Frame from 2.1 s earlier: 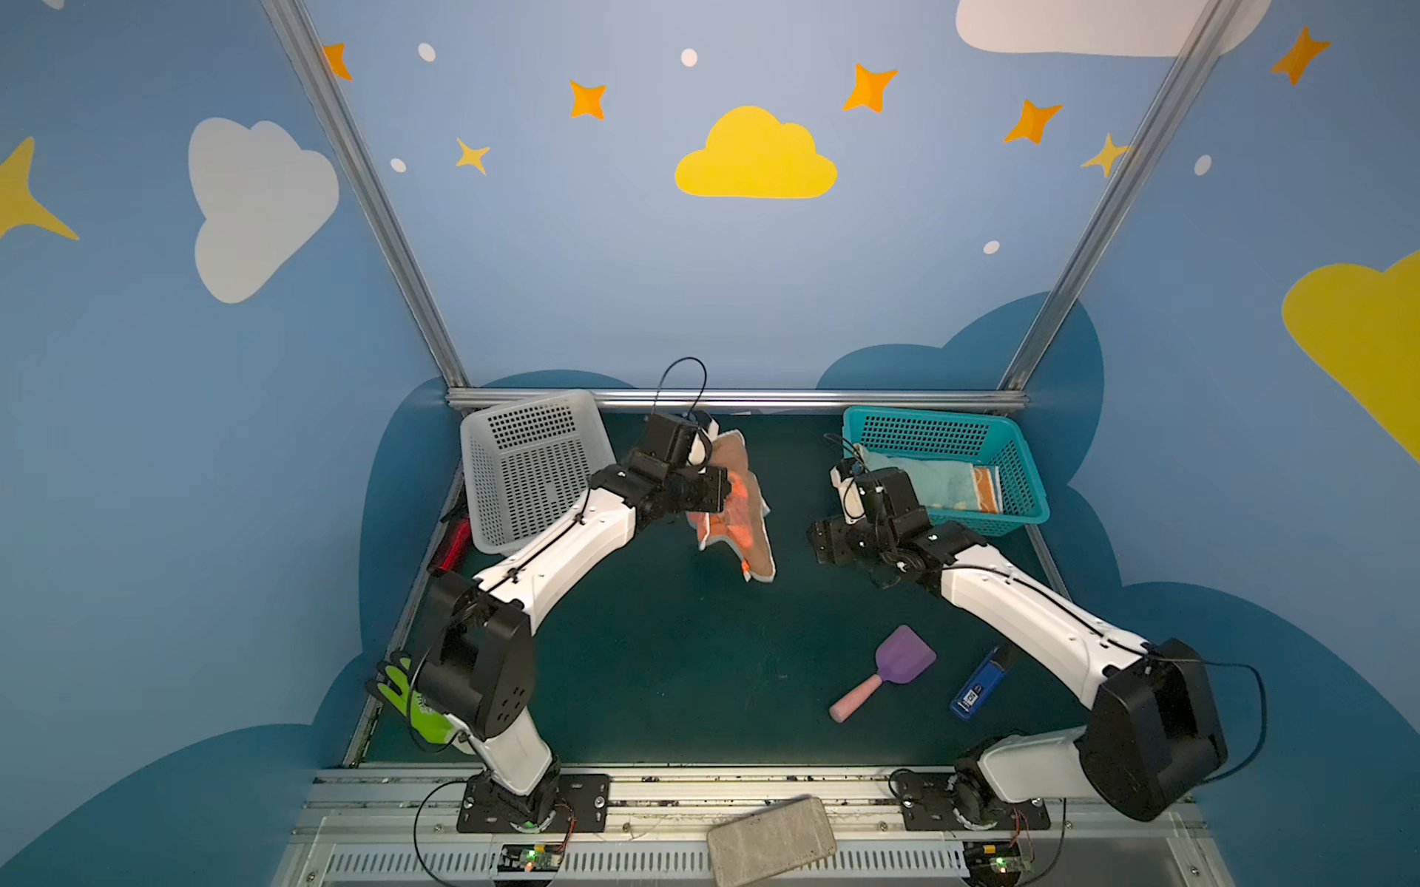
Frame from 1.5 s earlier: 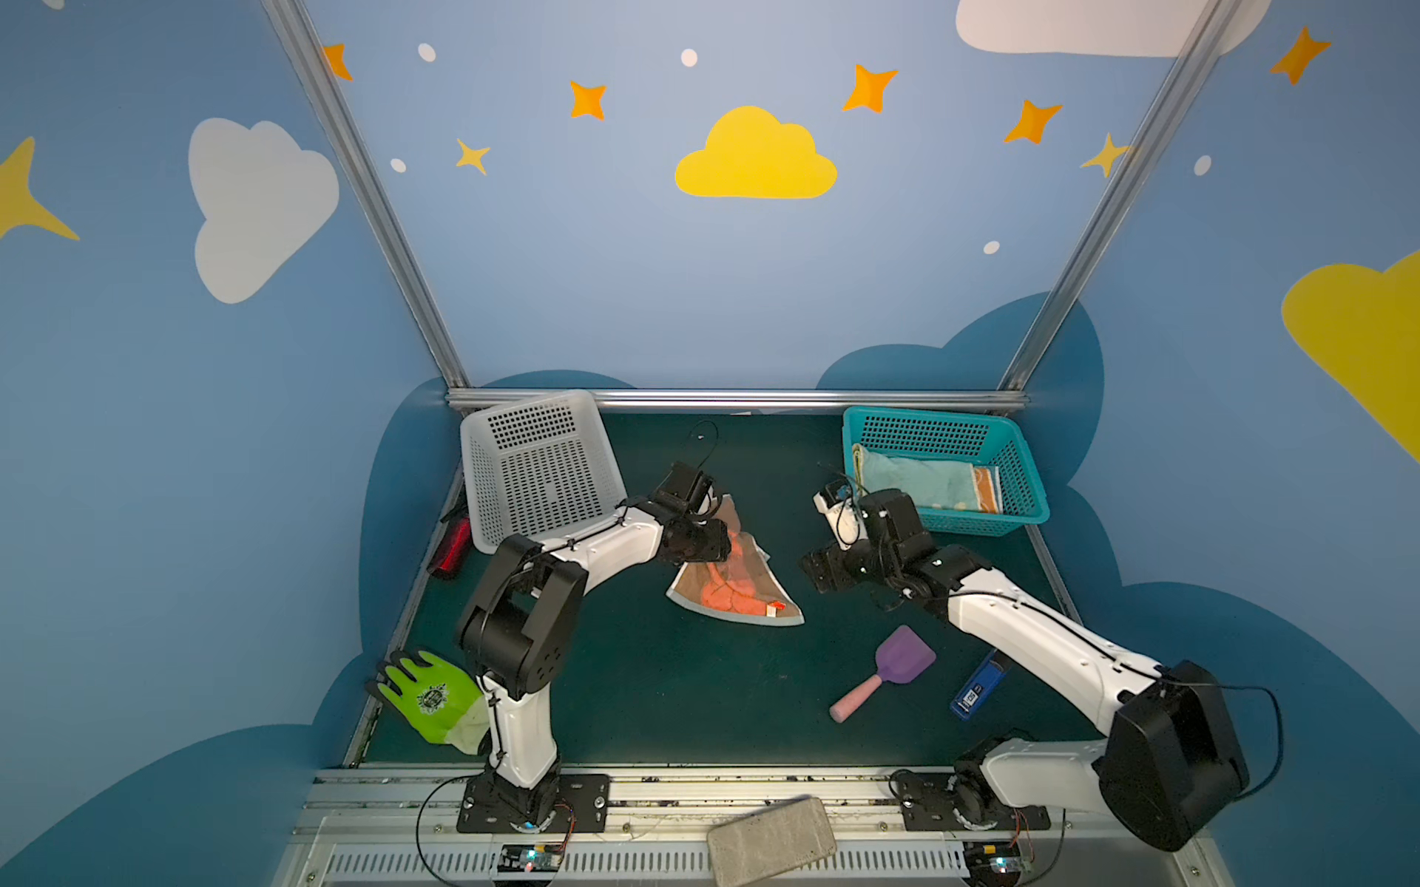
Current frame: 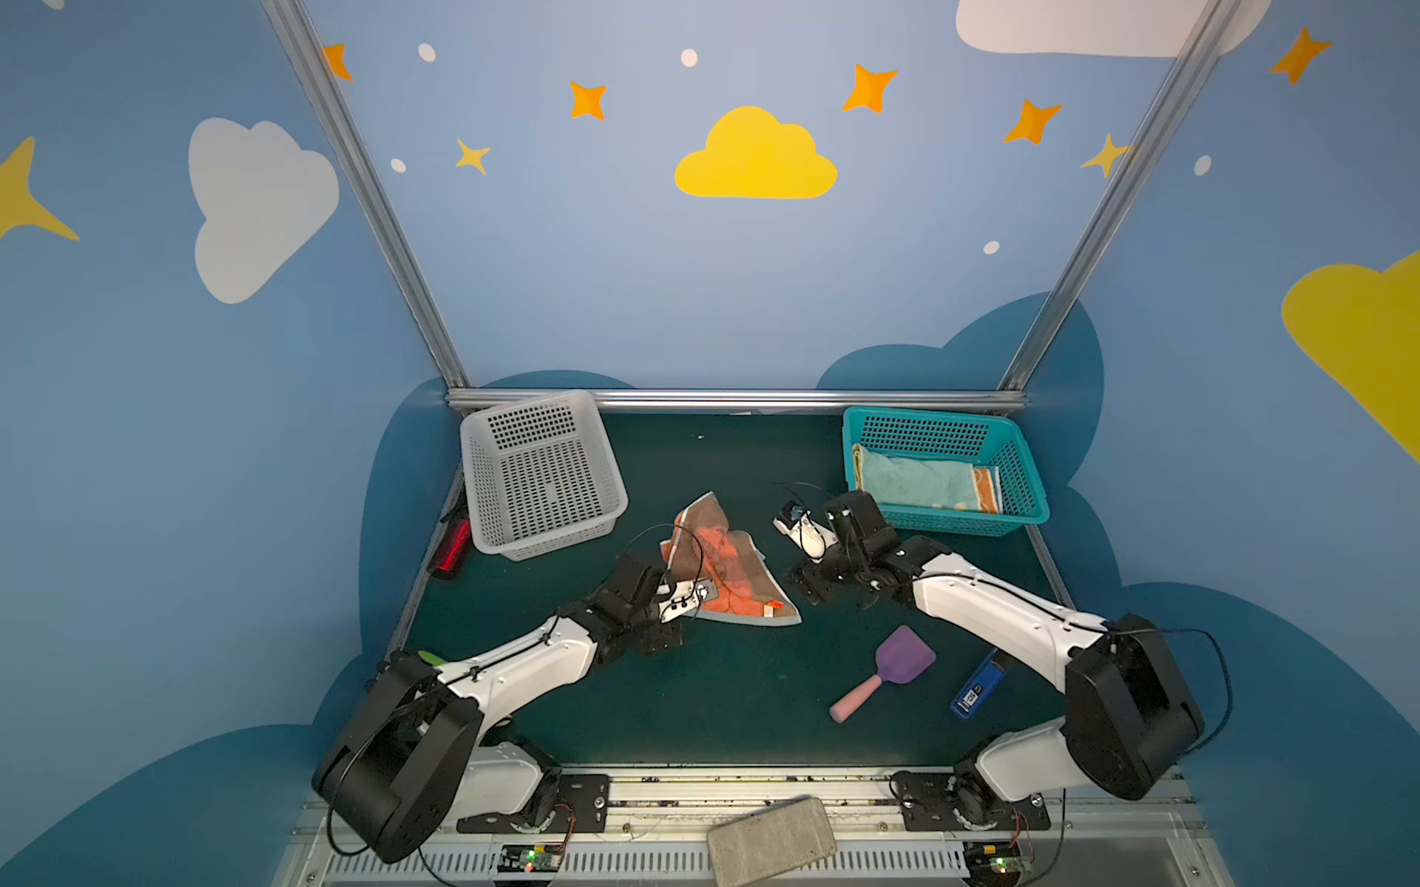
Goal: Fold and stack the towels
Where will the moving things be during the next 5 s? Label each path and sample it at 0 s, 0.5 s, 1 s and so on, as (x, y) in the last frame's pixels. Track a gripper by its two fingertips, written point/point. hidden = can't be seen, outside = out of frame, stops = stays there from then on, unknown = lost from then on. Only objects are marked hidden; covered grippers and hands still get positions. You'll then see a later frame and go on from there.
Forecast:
orange and brown bear towel: (728, 570) (728, 570) (732, 568) (734, 568) (733, 568) (724, 565) (717, 560) (715, 551) (727, 525) (739, 499) (772, 510)
left gripper: (683, 643)/(674, 625) (689, 623)/(678, 607) (694, 609)/(685, 597) (693, 600)/(686, 593) (687, 602)/(680, 596) (674, 596)/(670, 589) (670, 591)/(667, 584) (671, 575)/(669, 568) (687, 509)/(685, 502) (703, 443)/(701, 437) (686, 455)/(683, 448)
right gripper: (814, 605)/(796, 574) (816, 609)/(800, 578) (816, 610)/(799, 581) (824, 624)/(802, 599) (815, 642)/(791, 619) (790, 648)/(768, 628) (766, 648)/(751, 630) (755, 630)/(745, 615) (779, 540)/(774, 528) (803, 450)/(803, 441) (821, 461)/(823, 455)

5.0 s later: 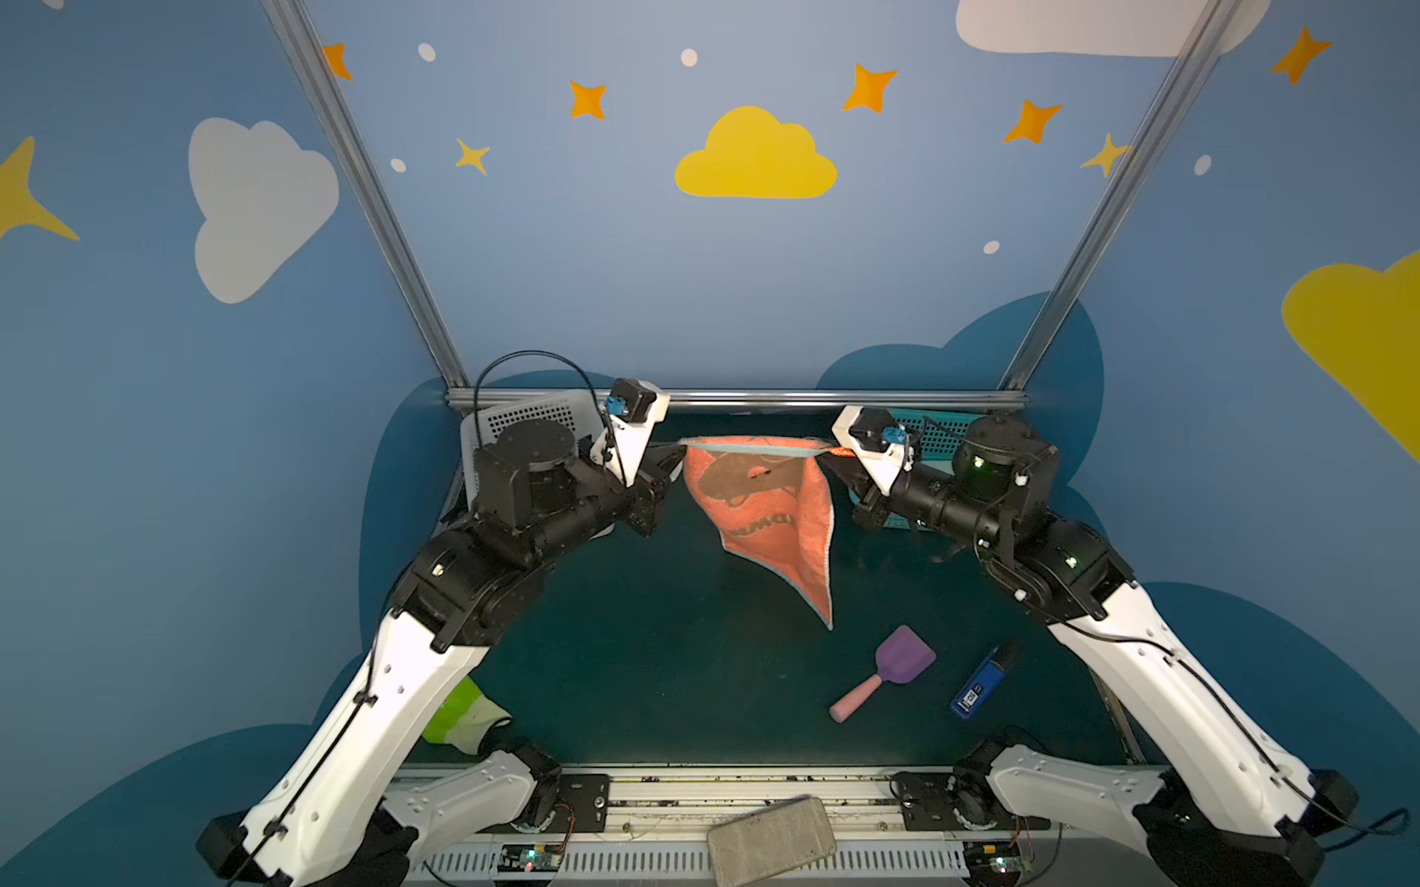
orange and brown bear towel: (772, 510) (737, 565) (744, 530) (744, 505) (751, 575) (736, 574) (733, 561) (736, 559) (737, 573) (737, 587) (736, 595)
left gripper: (686, 455)/(683, 448) (670, 472)/(668, 466) (683, 435)/(681, 429) (670, 442)/(668, 435) (664, 461)/(662, 455) (677, 459)/(675, 453) (692, 450)/(687, 445) (703, 460)/(699, 456) (704, 492)/(699, 487) (702, 536)/(699, 530) (694, 572)/(691, 565)
right gripper: (821, 461)/(823, 455) (812, 488)/(814, 481) (808, 456)/(811, 450) (812, 464)/(814, 458) (808, 481)/(809, 475) (796, 462)/(796, 456) (782, 456)/(782, 449) (784, 456)/(784, 450) (793, 485)/(793, 479) (793, 544)/(793, 537) (789, 587)/(789, 581)

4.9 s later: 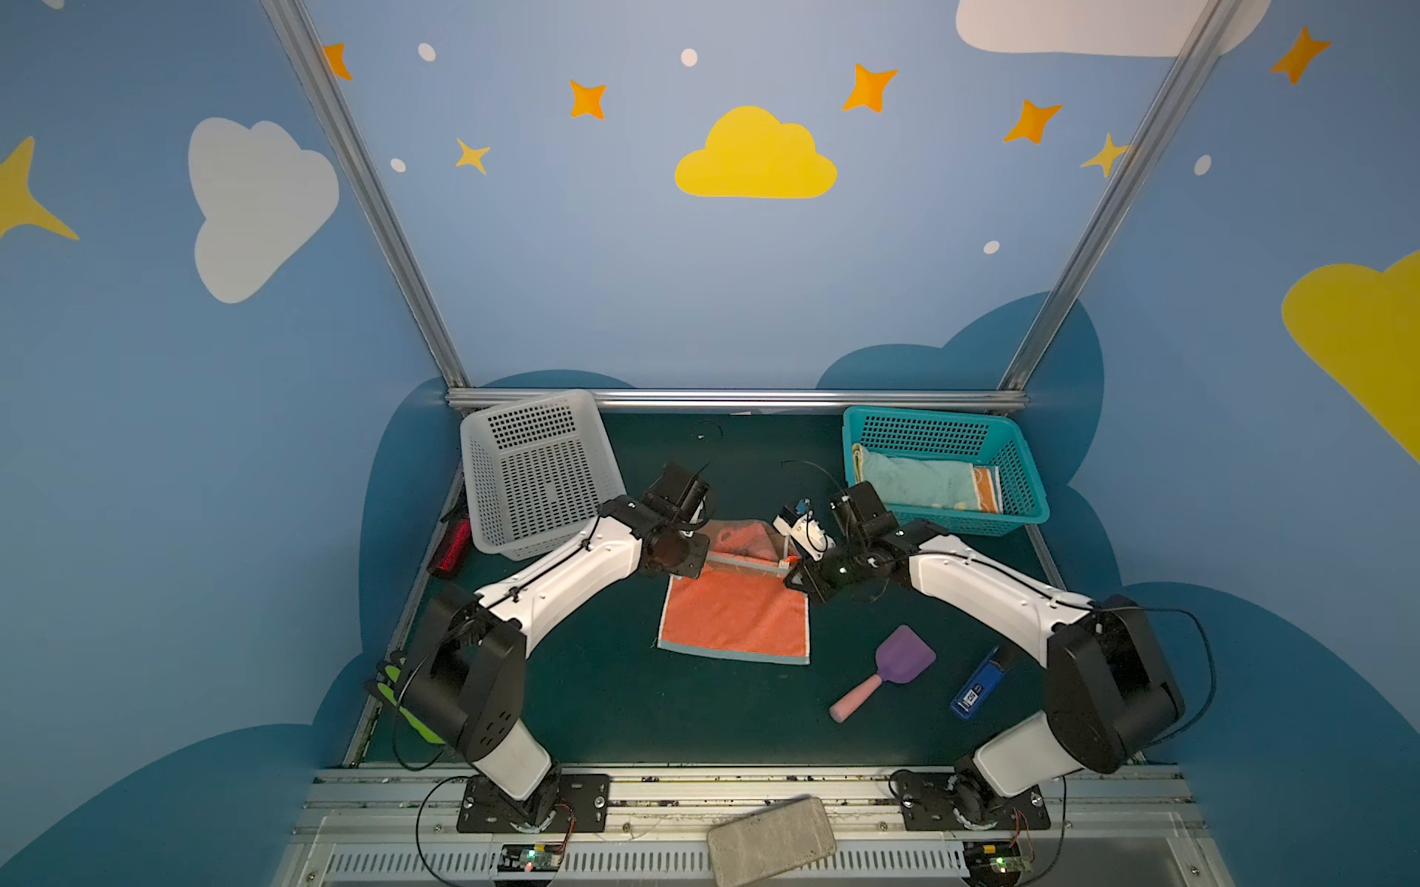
left gripper: (695, 565)/(692, 559) (691, 597)/(687, 590) (680, 612)/(675, 605) (704, 622)/(710, 598) (715, 616)/(726, 579) (714, 583)/(723, 547) (721, 563)/(728, 529) stops
right gripper: (790, 581)/(790, 574) (784, 612)/(784, 606) (785, 648)/(783, 639) (787, 651)/(771, 633) (786, 619)/(766, 593) (795, 585)/(778, 557) (802, 575)/(788, 551) (801, 575)/(787, 552) (805, 573)/(792, 549) (814, 572)/(803, 549) (824, 570)/(814, 548)

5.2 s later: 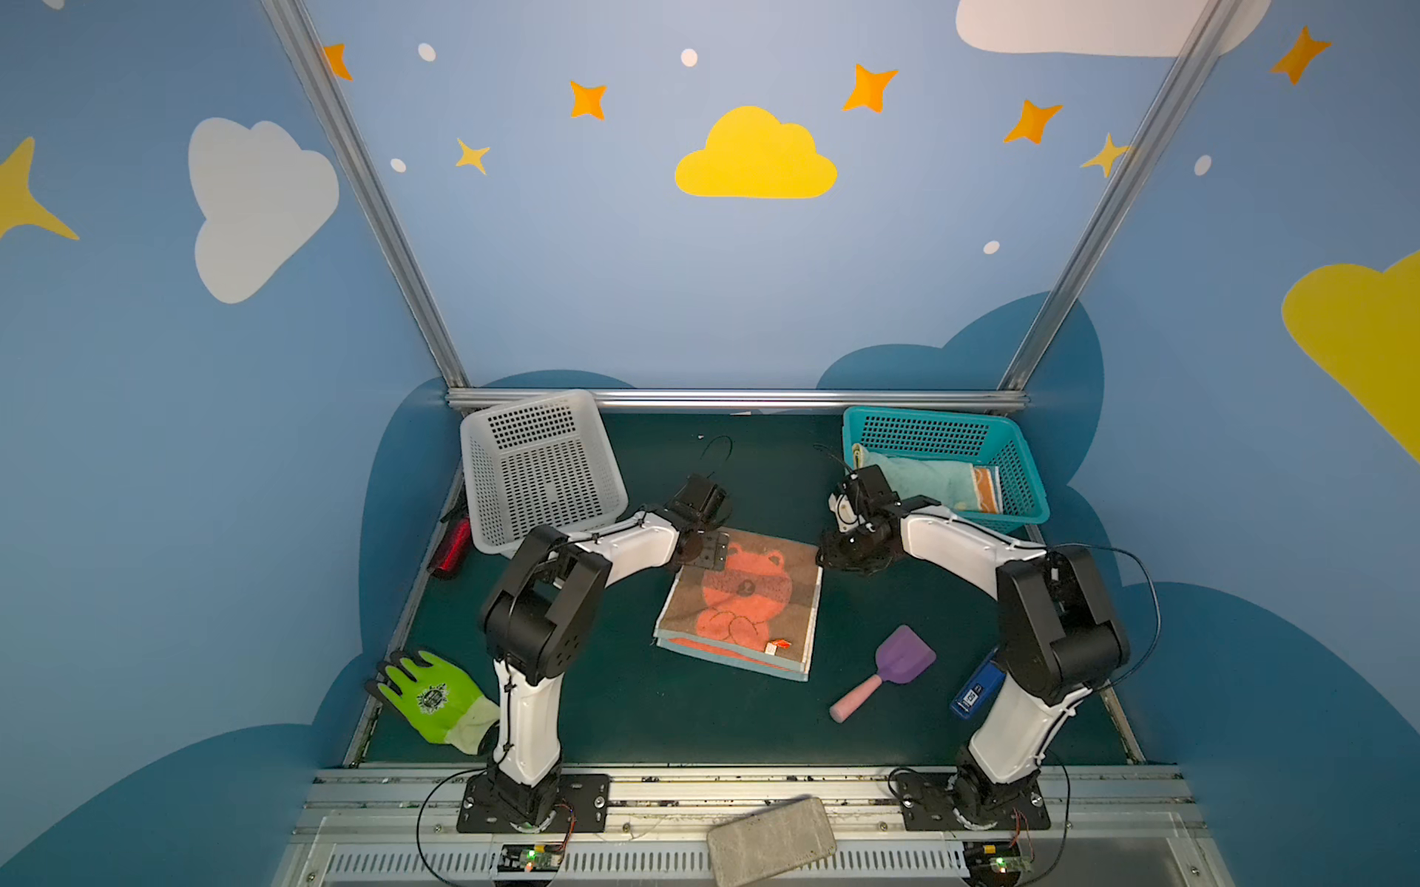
left gripper: (719, 565)/(728, 537) (726, 529)/(734, 501) (720, 537)/(729, 514) (716, 536)/(723, 520) (708, 522)/(712, 511) (700, 524)/(702, 515) (691, 547)/(693, 538) (686, 584)/(688, 575) (677, 628)/(680, 614) (676, 632)/(680, 603) (677, 631)/(684, 597)
right gripper: (828, 570)/(819, 548) (825, 547)/(817, 523) (817, 554)/(811, 534) (812, 549)/(806, 535) (811, 532)/(807, 521) (808, 530)/(806, 521) (805, 552)/(801, 543) (802, 586)/(797, 577) (808, 628)/(801, 615) (809, 631)/(791, 606) (804, 628)/(783, 603)

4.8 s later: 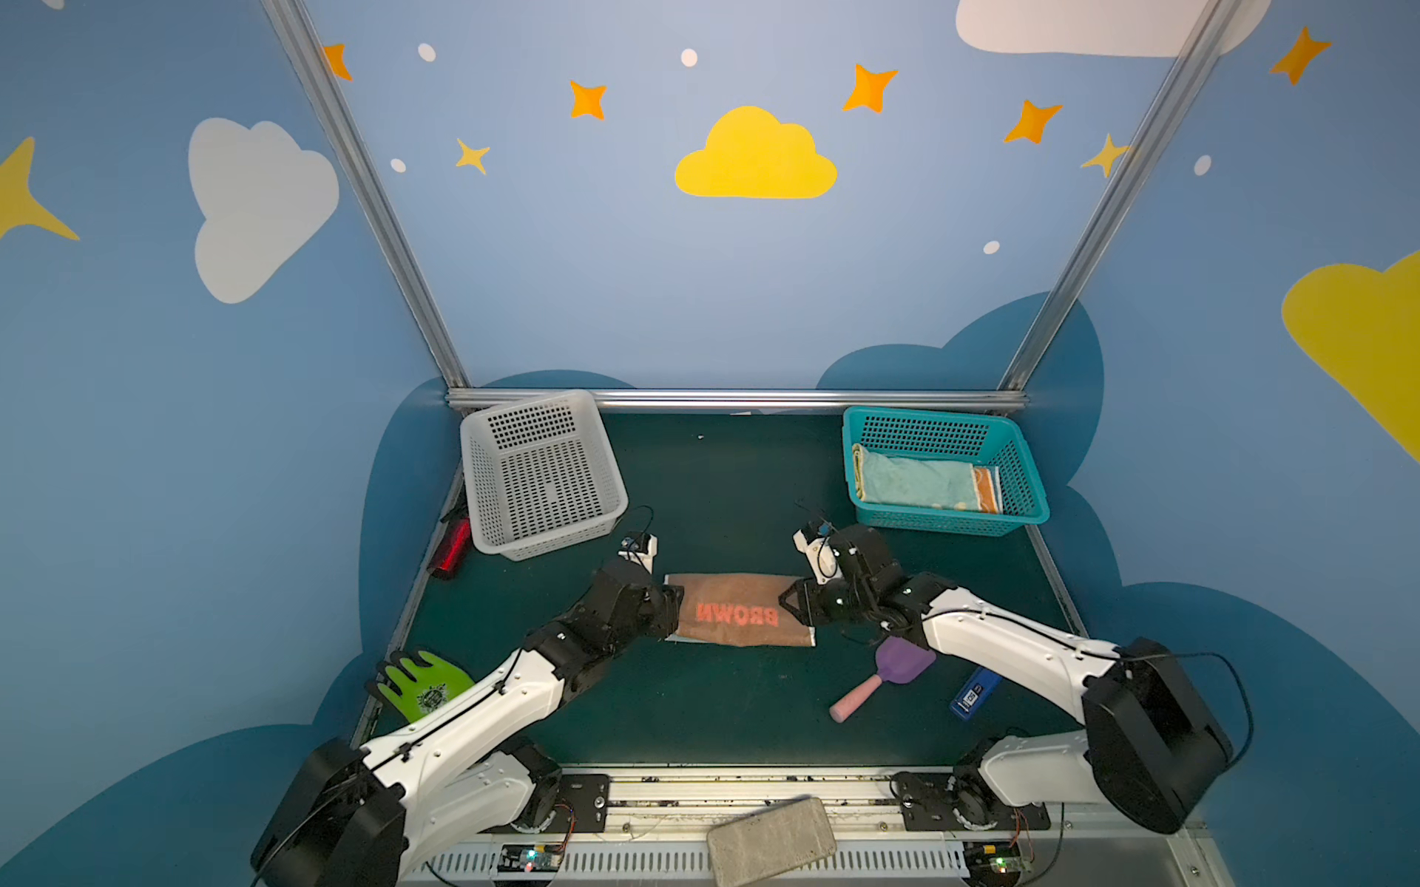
orange and brown bear towel: (739, 610) (742, 607) (743, 605) (743, 602) (743, 599) (741, 589) (744, 565) (776, 502) (838, 464) (890, 469) (932, 472)
left gripper: (677, 625)/(683, 590) (678, 639)/(685, 608) (675, 646)/(682, 614) (671, 640)/(677, 601) (686, 622)/(691, 588) (698, 607)/(701, 575) (710, 603)/(707, 568) (701, 604)/(702, 569) (691, 611)/(693, 573) (686, 614)/(687, 575) (681, 616)/(681, 577)
right gripper: (803, 623)/(781, 597) (806, 634)/(787, 612) (811, 634)/(796, 614) (817, 620)/(805, 598) (810, 616)/(793, 597) (799, 608)/(779, 591) (793, 571)/(783, 558) (820, 485)/(814, 474) (880, 450)/(876, 439) (930, 460)/(927, 447) (974, 466)/(972, 452)

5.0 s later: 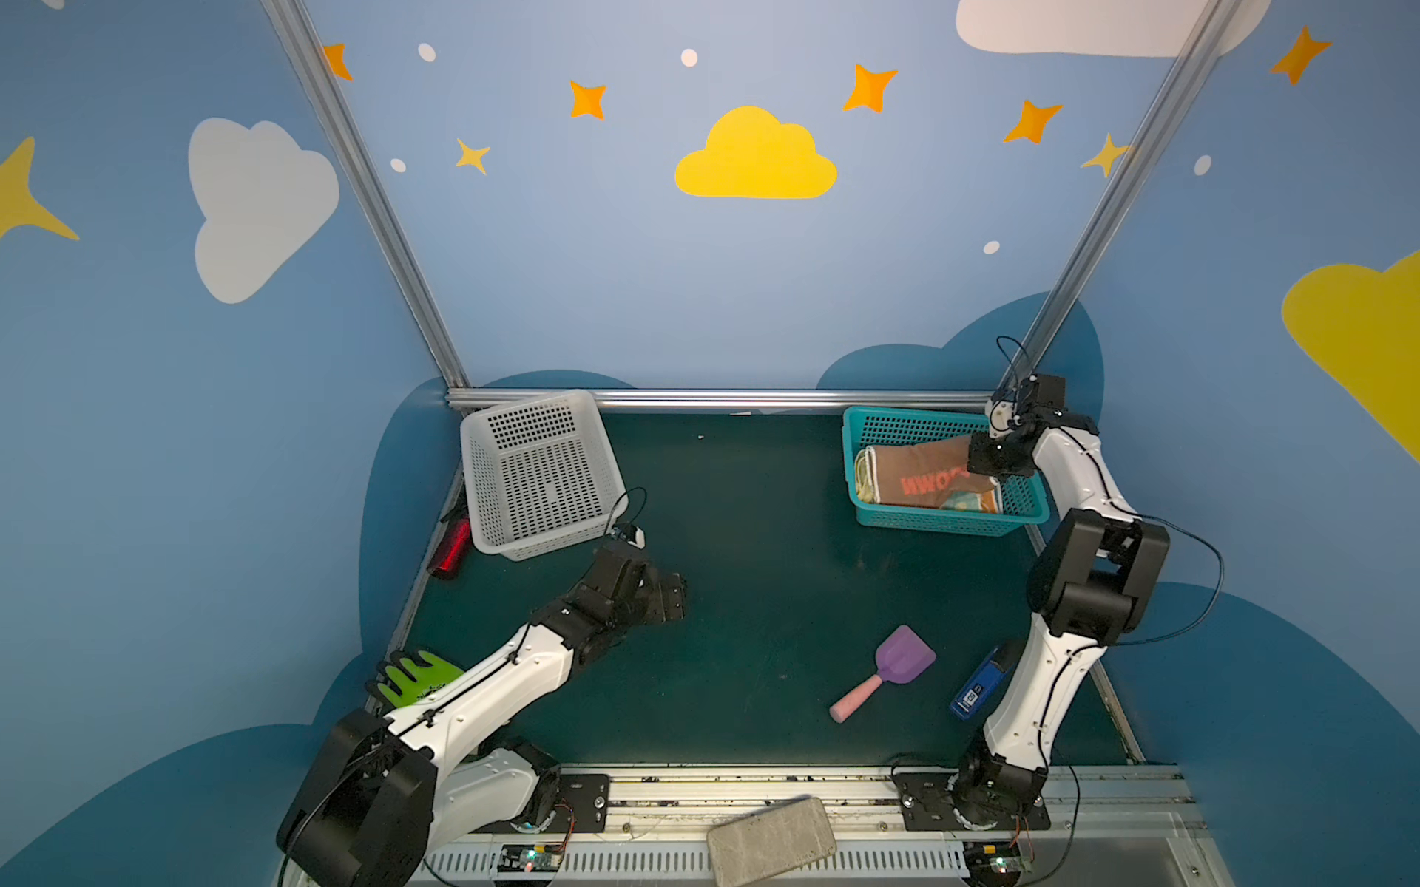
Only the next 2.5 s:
left gripper: (681, 616)/(681, 577) (674, 620)/(674, 580) (628, 596)/(624, 556) (601, 595)/(598, 555) (602, 585)/(597, 548) (595, 577)/(590, 539)
right gripper: (974, 466)/(972, 452) (967, 477)/(961, 454) (917, 506)/(914, 474) (895, 565)/(894, 530) (893, 583)/(896, 549) (899, 572)/(905, 539)

